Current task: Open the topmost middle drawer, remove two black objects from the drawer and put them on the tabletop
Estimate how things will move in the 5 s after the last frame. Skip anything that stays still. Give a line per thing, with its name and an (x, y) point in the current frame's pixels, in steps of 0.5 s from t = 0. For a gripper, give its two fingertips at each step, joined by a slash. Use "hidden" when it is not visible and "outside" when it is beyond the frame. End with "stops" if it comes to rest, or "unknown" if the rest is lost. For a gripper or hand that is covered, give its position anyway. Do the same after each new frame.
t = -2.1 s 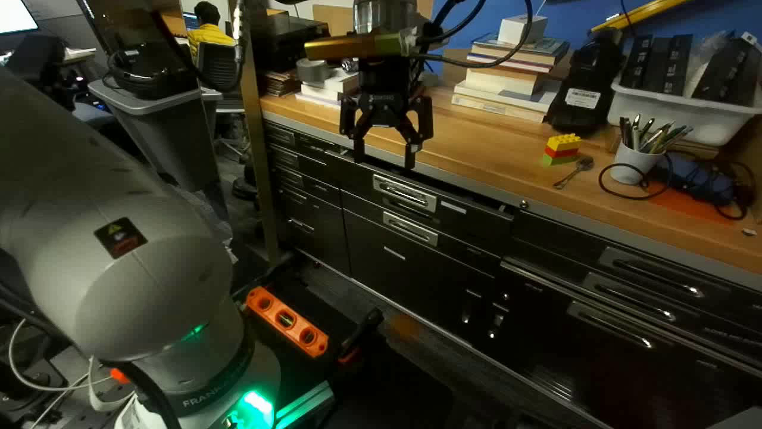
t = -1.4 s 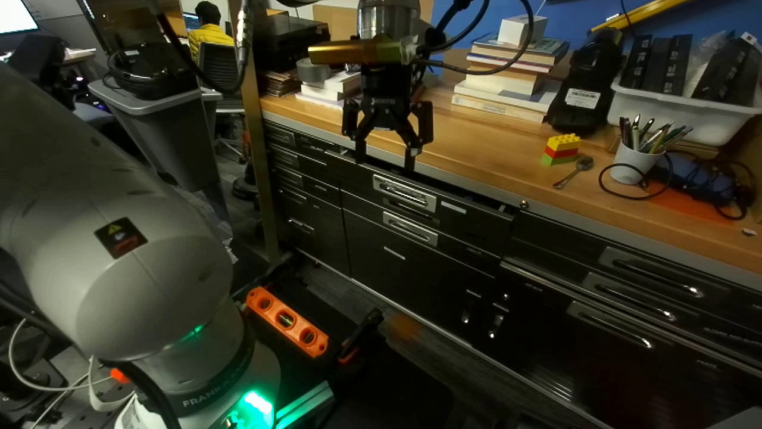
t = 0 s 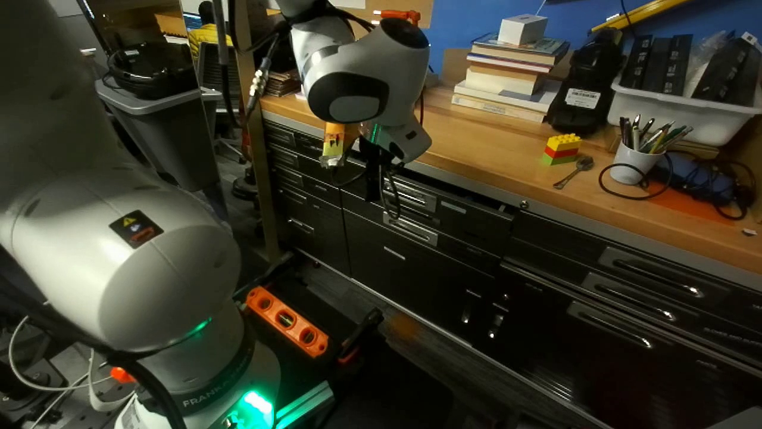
black metal drawer with silver handle: (424, 199) (424, 199) (424, 199) (424, 199) (424, 199) (423, 200) (415, 206) (402, 217) (389, 225) (384, 230) (382, 231)
gripper: (370, 200)/(370, 169) (383, 174)/(389, 142) (391, 168)/(396, 137) (391, 187)/(395, 158) (393, 198)/(397, 171) (399, 208)/(403, 181) (394, 229)/(401, 203) (396, 261)/(408, 234) (392, 284)/(410, 263) (409, 250)/(414, 231) (397, 217)/(389, 198)

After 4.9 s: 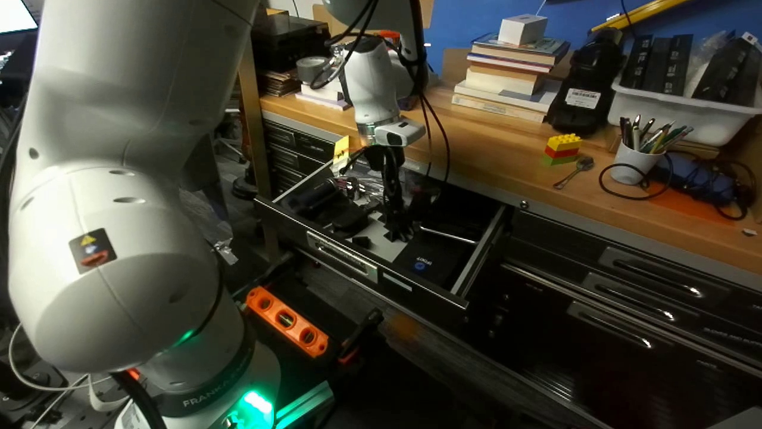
small black bracket: (398, 231) (398, 231) (398, 231) (398, 231) (398, 231) (398, 231) (396, 230) (396, 226) (394, 191) (395, 145) (398, 121)
gripper: (401, 221)/(395, 203) (391, 216)/(374, 196) (389, 227)/(365, 208) (394, 231)/(369, 213) (405, 236)/(379, 219) (406, 239)/(381, 222) (401, 239)/(385, 228) (402, 235)/(386, 224) (399, 203)/(384, 192) (404, 154)/(388, 144) (408, 128)/(393, 119)

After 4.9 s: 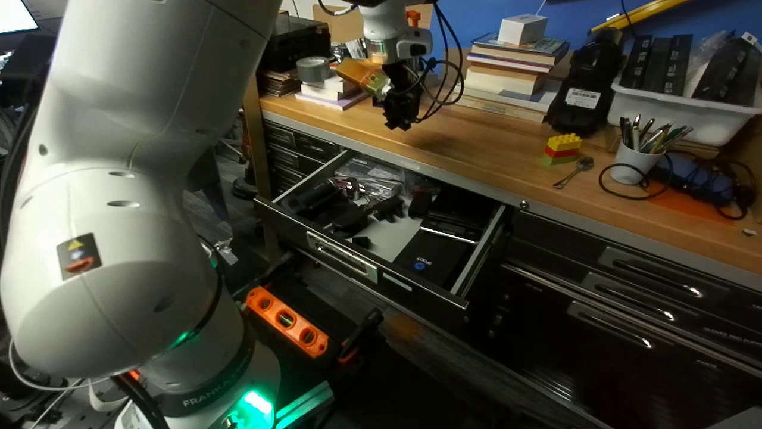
gripper: (407, 129)/(392, 121) (409, 132)/(396, 123) (415, 136)/(401, 127) (421, 139)/(402, 125) (429, 123)/(409, 109) (442, 112)/(421, 100) (432, 161)/(409, 148) (410, 179)/(385, 164) (394, 196)/(371, 178) (387, 211)/(365, 192) (371, 226)/(349, 207)

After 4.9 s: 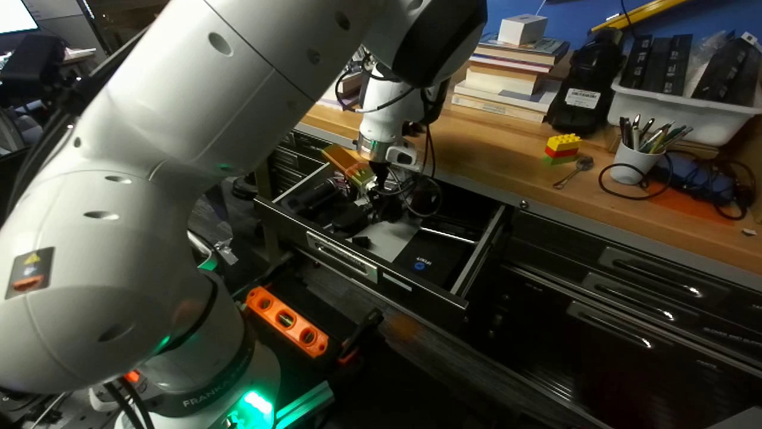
black rectangular block: (350, 220) (349, 222) (349, 223) (350, 221) (357, 208) (379, 173) (406, 146) (432, 140) (456, 138) (469, 143) (473, 144)
gripper: (375, 223)/(354, 203) (360, 232)/(338, 212) (356, 233)/(335, 212) (354, 232)/(343, 220) (363, 221)/(353, 210) (390, 185)/(378, 175) (416, 144)/(404, 136) (441, 131)/(429, 124) (470, 149)/(459, 141) (479, 150)/(468, 142) (482, 154)/(462, 140)

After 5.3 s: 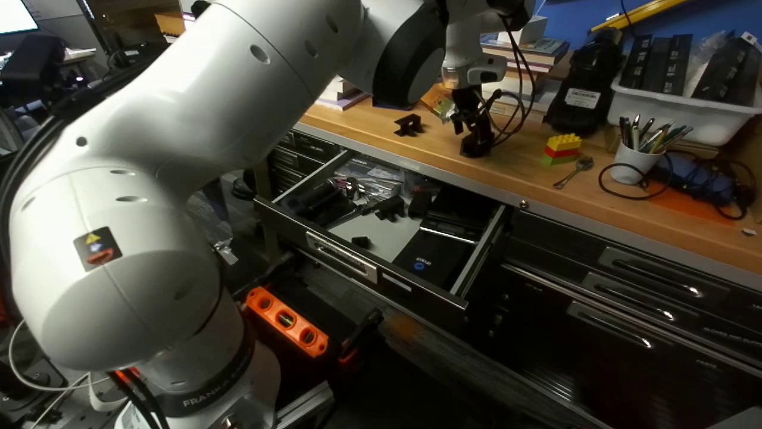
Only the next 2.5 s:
gripper: (481, 150)/(461, 135) (473, 158)/(452, 145) (459, 183)/(435, 172) (446, 159)/(415, 147) (432, 145)/(396, 129) (410, 153)/(371, 136)

